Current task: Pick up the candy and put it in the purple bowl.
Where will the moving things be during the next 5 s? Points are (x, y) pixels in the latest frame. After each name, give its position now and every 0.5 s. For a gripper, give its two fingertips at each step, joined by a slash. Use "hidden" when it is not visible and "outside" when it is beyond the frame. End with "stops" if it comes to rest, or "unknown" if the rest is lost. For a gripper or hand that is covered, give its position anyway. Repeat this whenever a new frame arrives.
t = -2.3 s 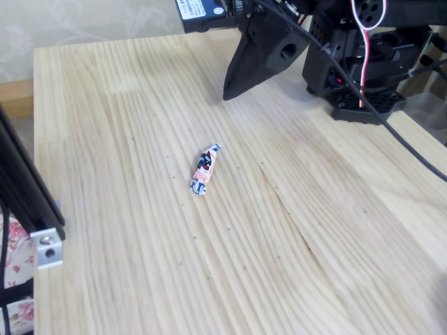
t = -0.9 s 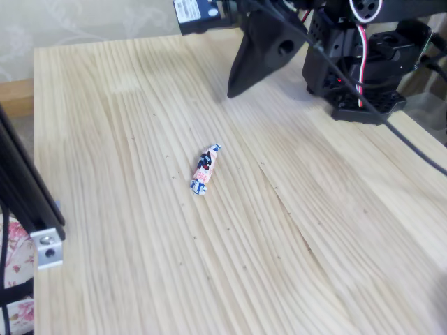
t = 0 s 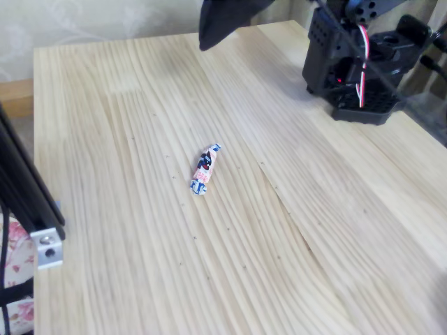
black robot gripper: (203, 50)/(200, 47) (217, 82)/(198, 74) (230, 114)/(195, 102) (233, 135)/(190, 122) (229, 147)/(183, 138) (227, 155)/(182, 146) (226, 162)/(183, 153) (226, 168)/(184, 160) (226, 164)/(185, 156) (227, 161)/(186, 153) (229, 165)/(187, 157)

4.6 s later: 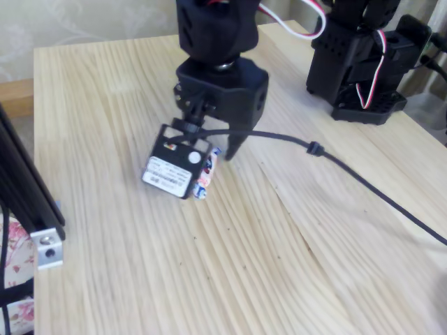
wrapped candy: (207, 172) (207, 172) (207, 172) (204, 172) (206, 172) (208, 172) (227, 143) (250, 107) hidden hidden hidden
black robot gripper: (227, 160)/(186, 152) (229, 166)/(188, 158) (231, 172)/(189, 165) (218, 175)/(181, 168) (217, 176)/(189, 169) (219, 176)/(201, 170) (237, 151)/(220, 143) (258, 119)/(240, 110) outside outside outside

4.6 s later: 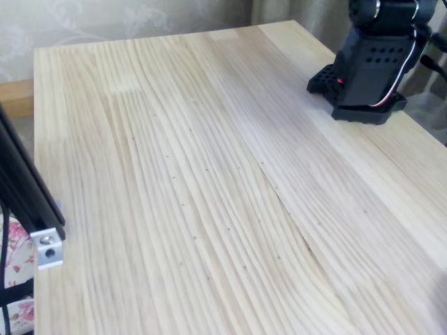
black robot gripper: outside outside outside outside outside outside outside (430, 188)/(423, 184) (290, 121)/(285, 117) (210, 85)/(207, 81) (219, 96)/(217, 93)

